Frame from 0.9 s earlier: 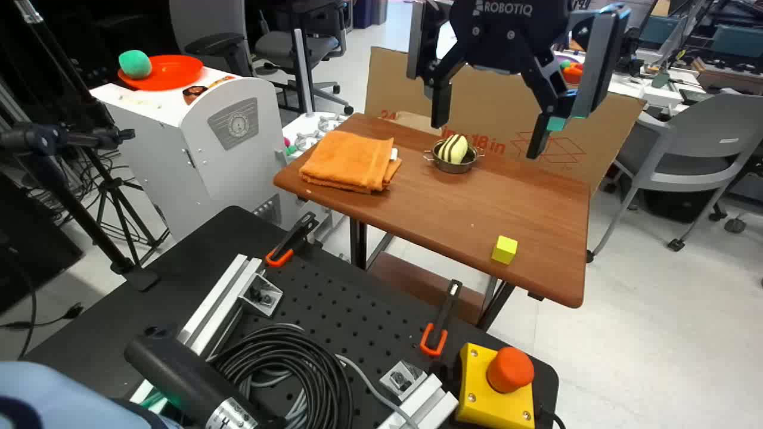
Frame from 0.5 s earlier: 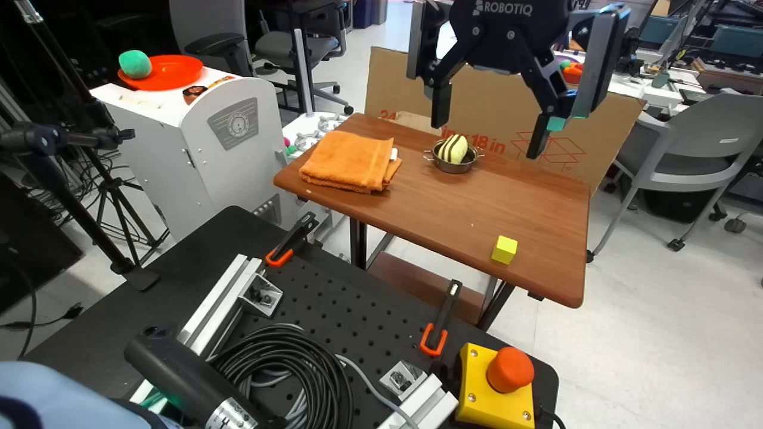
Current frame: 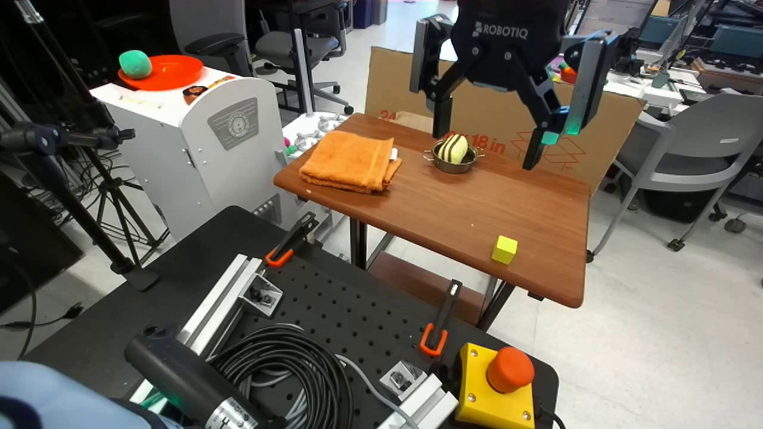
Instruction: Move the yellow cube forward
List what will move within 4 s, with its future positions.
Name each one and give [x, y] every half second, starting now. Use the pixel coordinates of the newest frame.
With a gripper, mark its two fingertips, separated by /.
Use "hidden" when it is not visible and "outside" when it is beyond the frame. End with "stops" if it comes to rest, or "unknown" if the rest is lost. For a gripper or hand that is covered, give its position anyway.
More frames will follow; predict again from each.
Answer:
yellow cube: [504, 249] [504, 249] [504, 249] [504, 249] [508, 251] [512, 236] [517, 190] [511, 180] [512, 178]
gripper: [529, 164]/[446, 138] [544, 200]/[476, 177] [541, 238]/[483, 218] [536, 257]/[482, 239] [521, 262]/[492, 252] [516, 256]/[497, 250] [524, 195]/[506, 191] [515, 187]/[500, 184] [528, 186]/[501, 180]

